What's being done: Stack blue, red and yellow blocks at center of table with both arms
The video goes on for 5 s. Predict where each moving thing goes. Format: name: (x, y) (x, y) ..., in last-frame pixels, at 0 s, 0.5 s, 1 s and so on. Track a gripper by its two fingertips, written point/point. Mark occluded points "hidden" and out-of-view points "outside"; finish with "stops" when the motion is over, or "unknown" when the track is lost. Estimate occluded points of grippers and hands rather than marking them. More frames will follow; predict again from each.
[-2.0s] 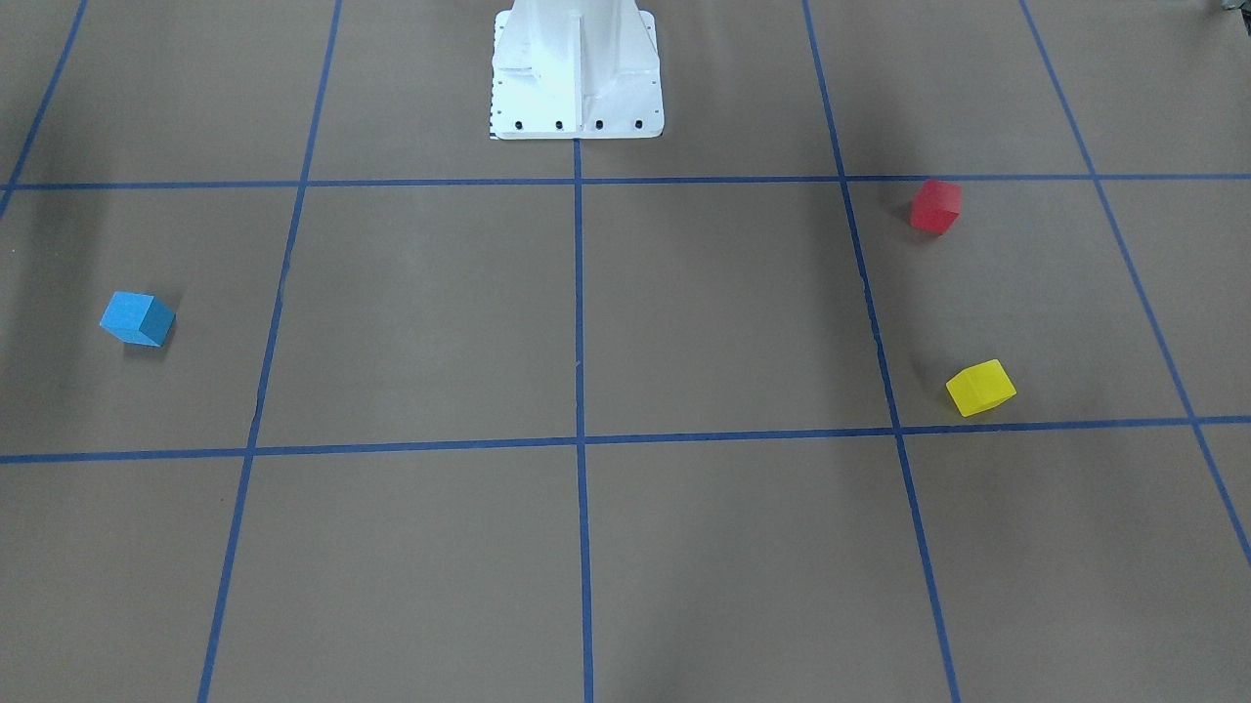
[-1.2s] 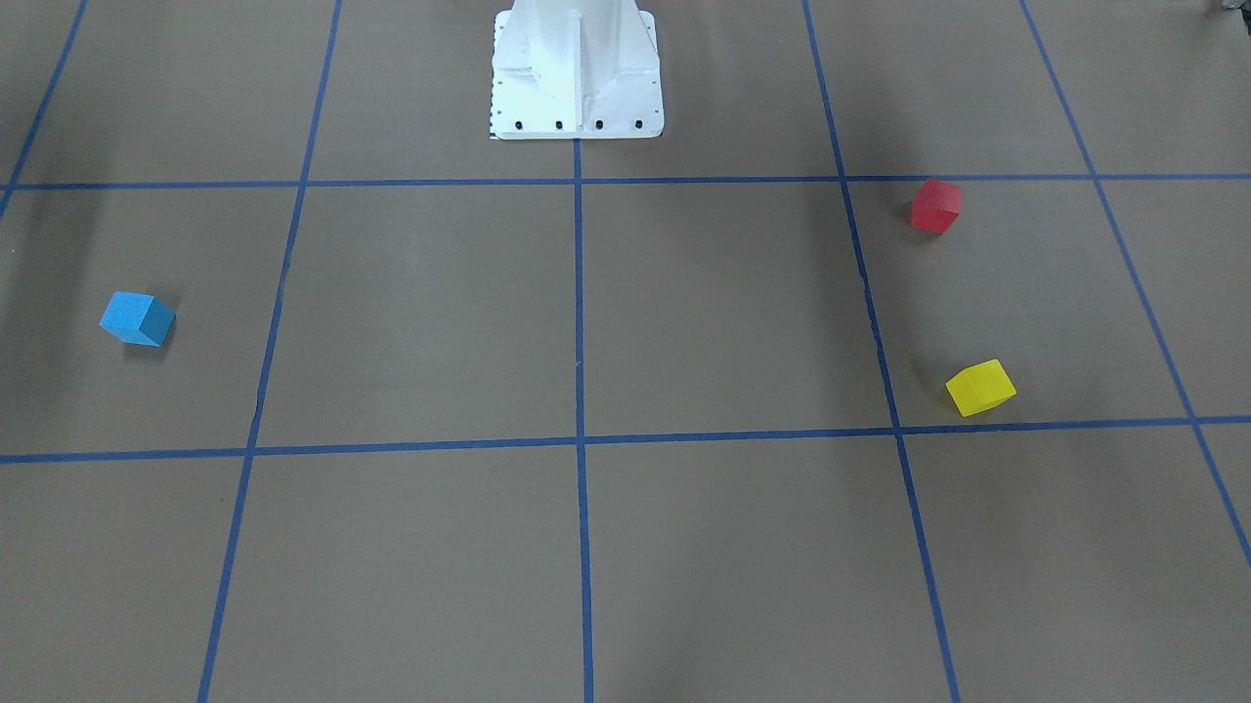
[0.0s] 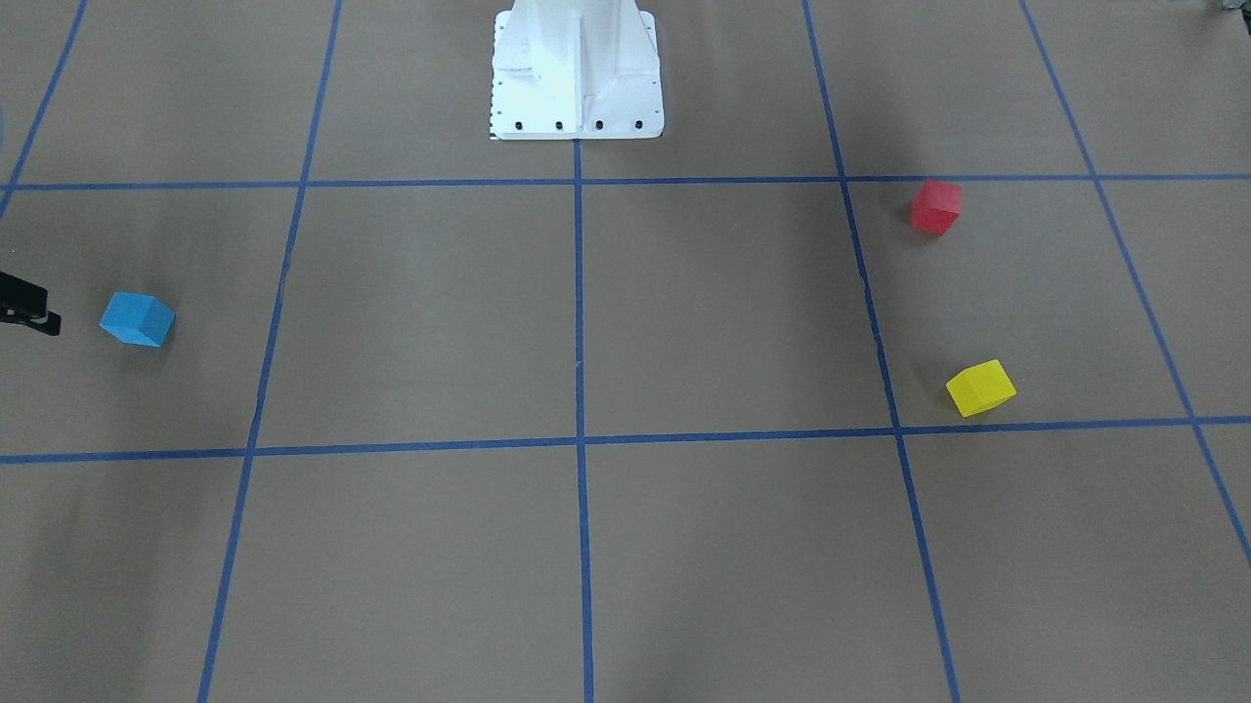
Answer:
blue block: (137, 318) (137, 318) (137, 318) (146, 321) (178, 328) (209, 335) (363, 355) (502, 369) (557, 369) (581, 367) (588, 363)
robot's right gripper: (55, 326)/outside (125, 325)/(43, 339) (162, 316)/(85, 329) (164, 316)/(90, 328) (164, 315)/(122, 321) (195, 311)/(150, 318) (379, 348)/(331, 356) (542, 368)/(499, 373) (589, 361)/(547, 365) (601, 359)/(561, 362) (607, 355)/(564, 359)

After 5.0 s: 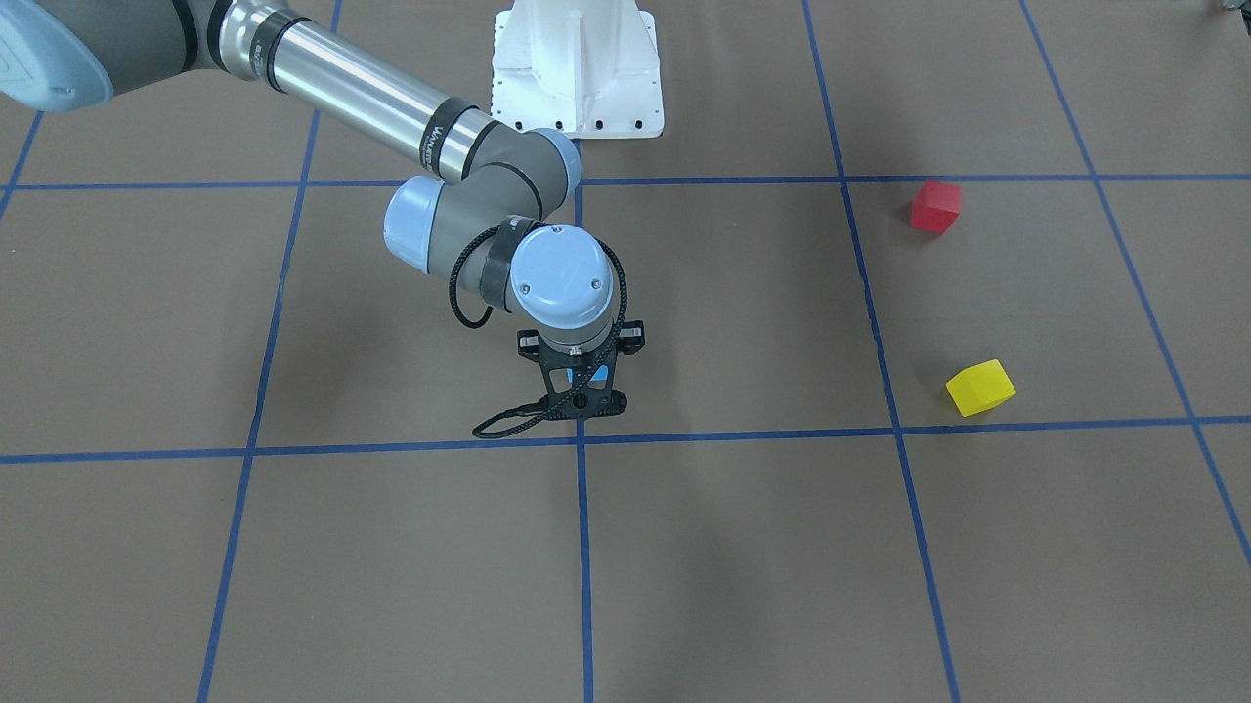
robot's left gripper: outside outside outside/(1213, 181) (1137, 184)/(1073, 193) (1016, 195)/(957, 207) (974, 195)/(909, 194) (975, 198)/(910, 193) (982, 204)/(917, 200) (983, 215)/(919, 210) (978, 218)/(916, 212) (972, 218)/(912, 213)
robot's right gripper: (606, 355)/(565, 359) (625, 350)/(551, 359) (465, 368)/(380, 382) (248, 372)/(156, 396) (188, 371)/(96, 395) (188, 374)/(97, 396) (193, 374)/(102, 396) stops

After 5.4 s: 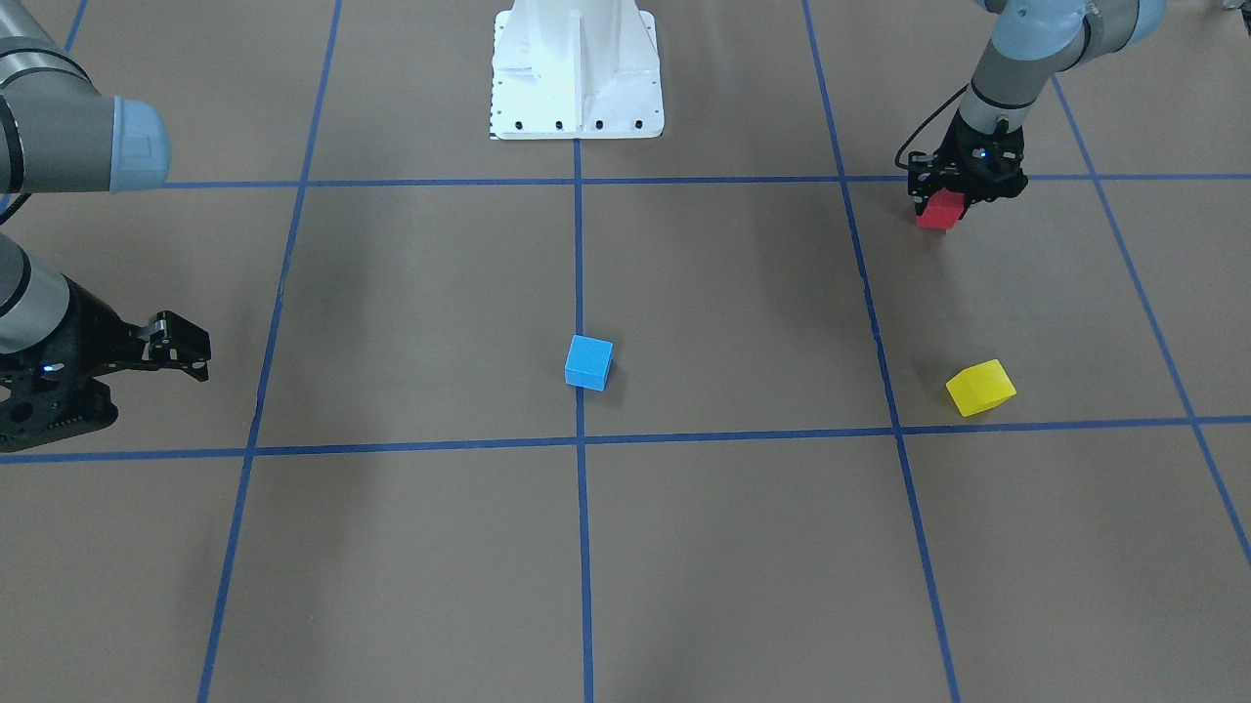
red block: (940, 207) (889, 181) (755, 208) (654, 251) (613, 284) (588, 303) hidden hidden hidden hidden hidden
robot's left gripper: (955, 219)/(920, 215) (920, 180)/(884, 176) (762, 221)/(723, 222) (639, 268)/(598, 269) (615, 303)/(574, 299) (616, 329)/(574, 322) (622, 354)/(581, 347) (621, 370)/(579, 363) (619, 371)/(577, 365) (611, 365)/(570, 359) (606, 359)/(565, 354)

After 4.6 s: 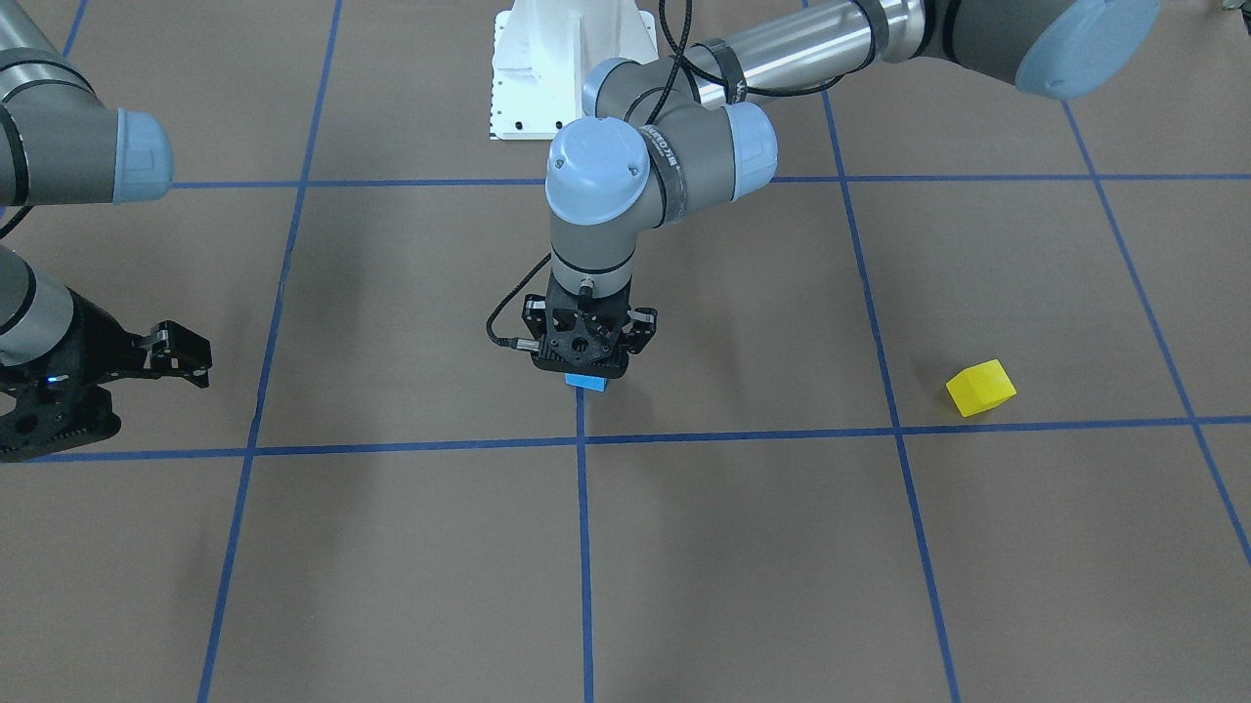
robot's left gripper: (609, 363)/(568, 358) (606, 359)/(565, 354) (615, 358)/(560, 351) (631, 333)/(554, 325) (802, 253)/(722, 250) (994, 265)/(917, 279) (1036, 314)/(966, 334) (1032, 362)/(966, 382) (1029, 390)/(964, 409) (1027, 399)/(963, 417) (1015, 392)/(953, 410)

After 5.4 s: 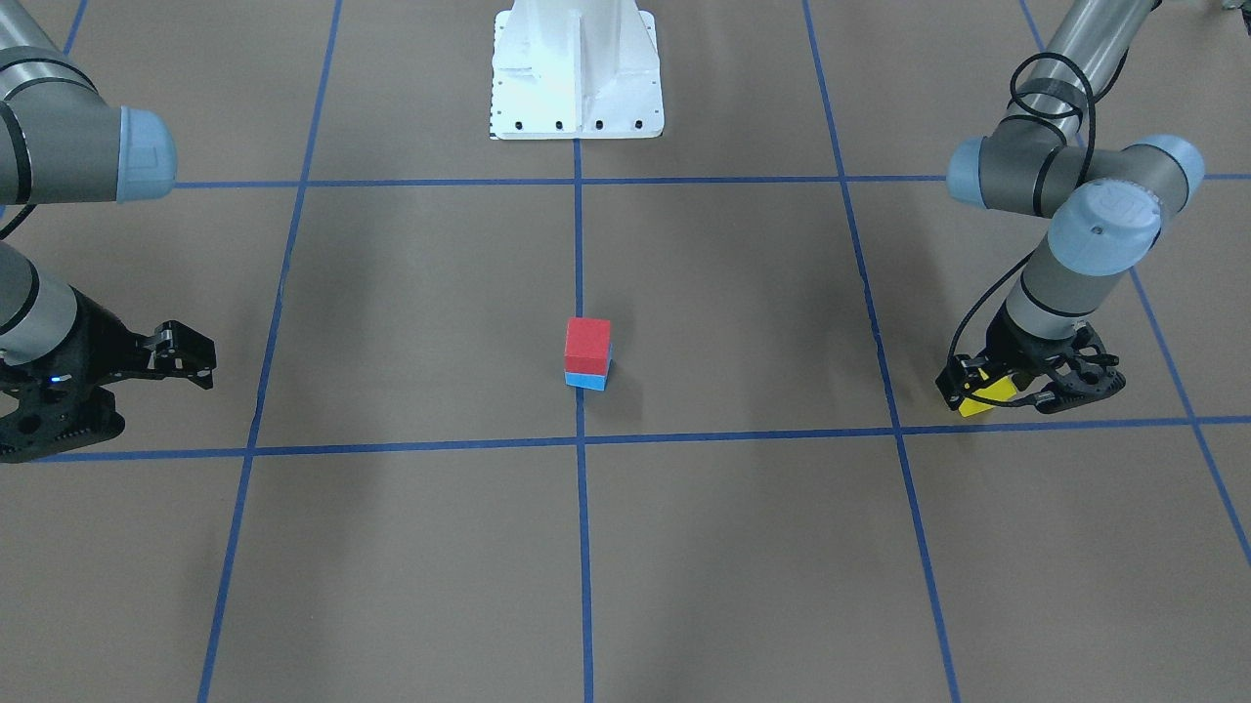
yellow block: (983, 389) (980, 389) (875, 356) (763, 320) (650, 285) (598, 314) (588, 321) stops
robot's left gripper: (1016, 389)/(953, 406) (1011, 389)/(957, 403) (983, 349)/(945, 357) (896, 281)/(848, 288) (681, 279)/(629, 280) (620, 316)/(573, 315) (613, 328)/(568, 327) (609, 331)/(565, 330) (613, 330)/(567, 328) (626, 322)/(548, 319) (731, 294)/(652, 288)
robot's right gripper: (206, 381)/(116, 404) (206, 380)/(116, 404) (207, 380)/(116, 403) (207, 379)/(116, 403) (206, 379)/(115, 403) (204, 379)/(114, 403) (204, 379)/(114, 403) (204, 380)/(113, 403) (204, 380)/(113, 403) (203, 380)/(113, 404) (176, 385)/(82, 409)

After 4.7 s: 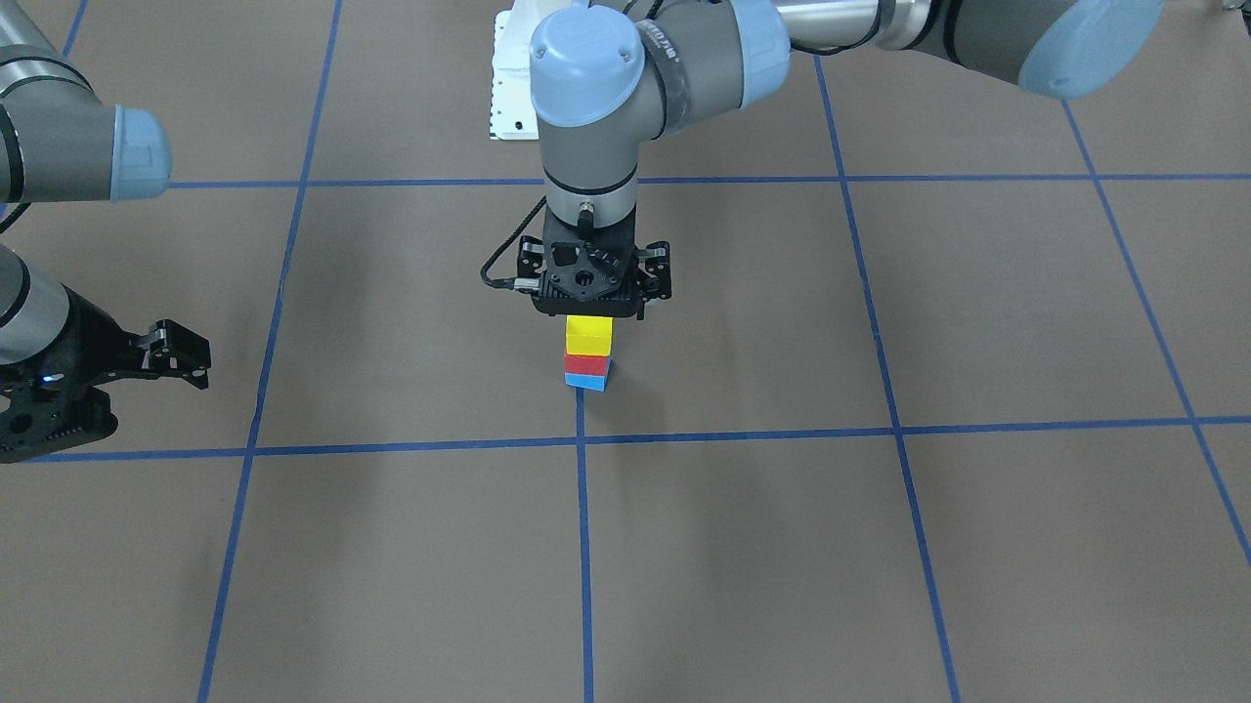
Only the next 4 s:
robot's left gripper: (636, 317)/(557, 313) (850, 271)/(773, 265) (1176, 256)/(1089, 249) outside outside outside outside outside outside
robot's right gripper: (201, 381)/(110, 404) (140, 388)/(44, 413) (79, 396)/outside outside outside outside outside outside outside

